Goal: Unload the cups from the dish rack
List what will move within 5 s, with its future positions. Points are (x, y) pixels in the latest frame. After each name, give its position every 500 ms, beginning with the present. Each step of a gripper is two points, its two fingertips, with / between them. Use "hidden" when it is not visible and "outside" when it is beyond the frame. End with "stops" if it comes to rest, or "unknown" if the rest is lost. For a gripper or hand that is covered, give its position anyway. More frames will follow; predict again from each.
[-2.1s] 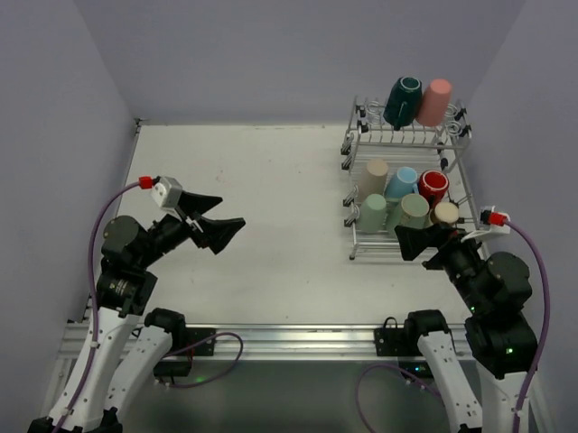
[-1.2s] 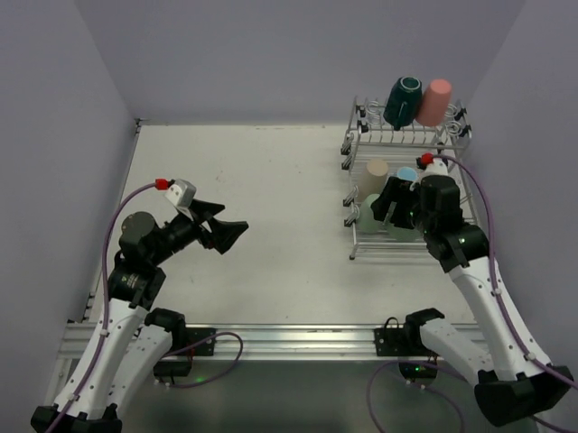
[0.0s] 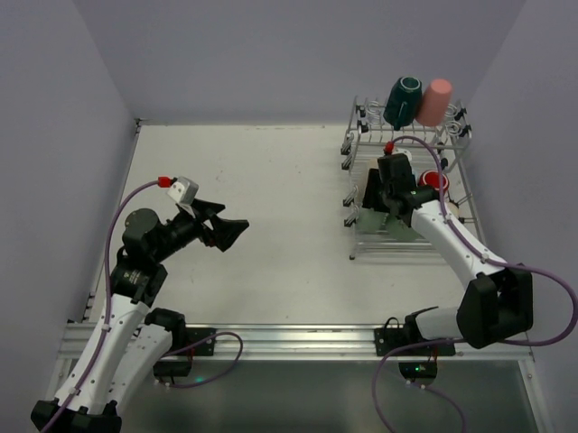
light green cup: (371, 214) (374, 191) (347, 196) (318, 210) (309, 212) (285, 187) (235, 159) (186, 189) (188, 204) stops
robot's left gripper: (225, 207)/(247, 222) (233, 209)/(252, 222) (295, 231)/(301, 244) (299, 221)/(306, 231) (304, 222)/(307, 226) (297, 201)/(298, 202) (237, 171)/(239, 171) (199, 196)/(200, 196) (201, 207)/(203, 207) (192, 210)/(211, 207) (192, 150)/(220, 146)
robot's right gripper: (368, 201)/(384, 203) (378, 180)/(398, 185) (338, 191)/(347, 194) (333, 202)/(339, 204) (323, 209)/(325, 210) (318, 211)/(324, 215) (332, 222)/(351, 222) (334, 236)/(355, 231) (333, 240)/(355, 235) (332, 240)/(354, 235) (336, 229)/(361, 227)

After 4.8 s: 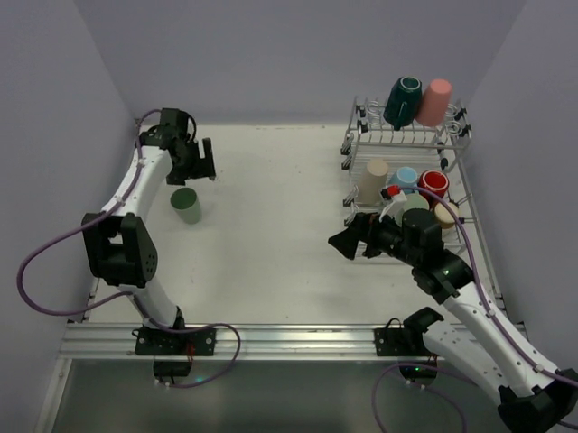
tall beige cup: (372, 181) (372, 181) (372, 181) (372, 181) (372, 181) (373, 181) (343, 188) (316, 201) (298, 209) (271, 194) (232, 187)
robot's left gripper: (187, 185)/(213, 180) (239, 180)/(263, 188) (247, 222)/(265, 237) (249, 222)/(266, 239) (249, 222)/(267, 238) (249, 221)/(267, 236) (263, 218)/(276, 230) (282, 218)/(290, 227) (291, 217)/(292, 219) (276, 189)/(277, 189) (241, 193)/(242, 193)
robot's right gripper: (330, 239)/(353, 235) (349, 206)/(379, 209) (363, 180)/(395, 187) (362, 166)/(390, 172) (365, 164)/(391, 169) (369, 165)/(390, 169) (373, 166)/(393, 170) (331, 194)/(337, 194) (317, 202)/(319, 204) (315, 214)/(324, 216) (330, 225)/(350, 225)

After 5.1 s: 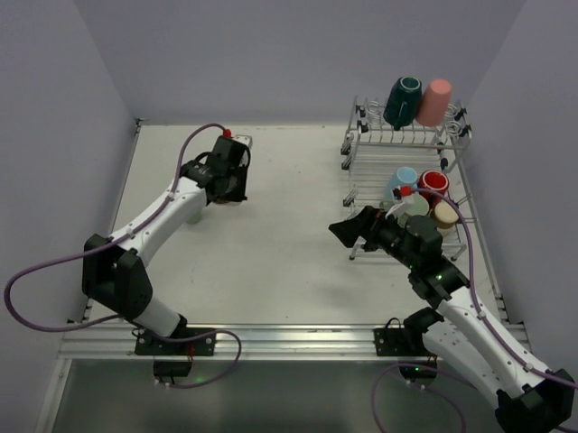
tall beige cup: (227, 186) (228, 195) (227, 200) stops
robot's left gripper: (239, 196)/(241, 196) (241, 202)/(242, 202) (228, 203)/(244, 208) (226, 170)/(255, 176) (247, 180)/(275, 192) (243, 205)/(266, 225) (250, 212)/(271, 232) stops
robot's right gripper: (331, 226)/(351, 226) (331, 228)/(351, 228) (330, 228)/(351, 228) (332, 223)/(353, 222) (380, 142)/(408, 147) (432, 74)/(463, 89) (439, 61)/(469, 77) (434, 75)/(463, 90) (429, 79)/(456, 93) (433, 81)/(454, 93) (439, 81)/(459, 92)

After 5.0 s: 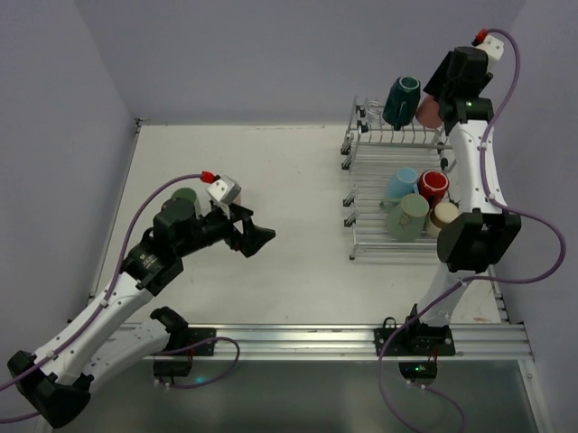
pink cup: (434, 105) (442, 108) (425, 154) (361, 193) (345, 200) (327, 199) hidden (179, 178) (180, 184) (180, 189) (182, 194)
robot's left gripper: (254, 214)/(274, 233) (259, 215)/(278, 234) (282, 222)/(293, 241) (319, 226)/(329, 240) (329, 204)/(341, 216) (334, 195)/(336, 196) (232, 162)/(235, 162) (194, 183)/(197, 183) (190, 184)/(194, 184) (192, 190)/(195, 190) (192, 196)/(198, 195)
robot's right gripper: (439, 82)/(459, 93) (453, 79)/(473, 91) (443, 133)/(460, 146) (379, 177)/(387, 183) (363, 192)/(366, 196) (344, 205)/(348, 211) (346, 225)/(358, 224) (344, 233)/(359, 231) stops

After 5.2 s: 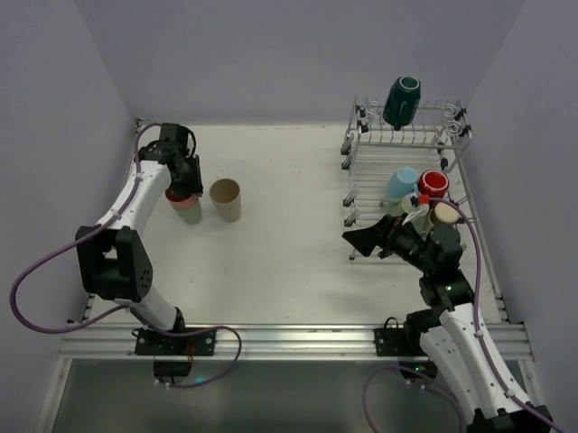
dark green mug: (403, 102) (403, 102) (403, 102) (403, 102) (403, 102) (403, 102) (403, 102) (403, 102) (406, 104) (378, 129) (331, 170)
robot's left gripper: (192, 197)/(200, 195) (180, 172)/(209, 166) (195, 158)/(223, 161) (238, 208)/(255, 224) (250, 215)/(265, 233) (250, 215)/(265, 233) (250, 215)/(265, 233) (249, 214)/(265, 232) (249, 213)/(265, 230) (265, 200)/(276, 213) (282, 194)/(289, 203)
robot's right gripper: (344, 233)/(359, 231) (344, 233)/(359, 231) (358, 188)/(379, 185) (405, 81)/(442, 92) (399, 75)/(435, 82) (395, 82)/(429, 87) (391, 88)/(424, 93) (391, 92)/(419, 96) (395, 91)/(424, 97) (384, 104)/(407, 114) (315, 171)/(323, 178)

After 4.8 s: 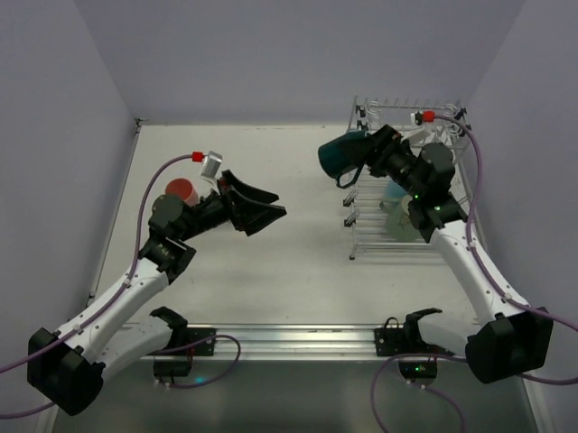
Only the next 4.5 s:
dark green mug: (344, 156) (314, 187) (306, 190) (294, 194) (282, 189) (275, 190) (269, 191) stops
robot's left gripper: (277, 196)/(284, 209) (283, 193)/(289, 199) (296, 201)/(302, 205) (296, 196)/(297, 197) (290, 187)/(293, 187) (292, 185)/(294, 186) (282, 194)/(285, 195) (275, 193)/(287, 196) (276, 163)/(302, 169) (259, 164)/(282, 178)
robot's right gripper: (341, 142)/(355, 149) (315, 175)/(319, 180) (304, 181)/(306, 185) (296, 185)/(296, 190) (306, 214)/(317, 216) (326, 237)/(343, 234) (333, 245)/(352, 241) (335, 244)/(357, 240) (354, 223)/(382, 223) (390, 207)/(421, 218)

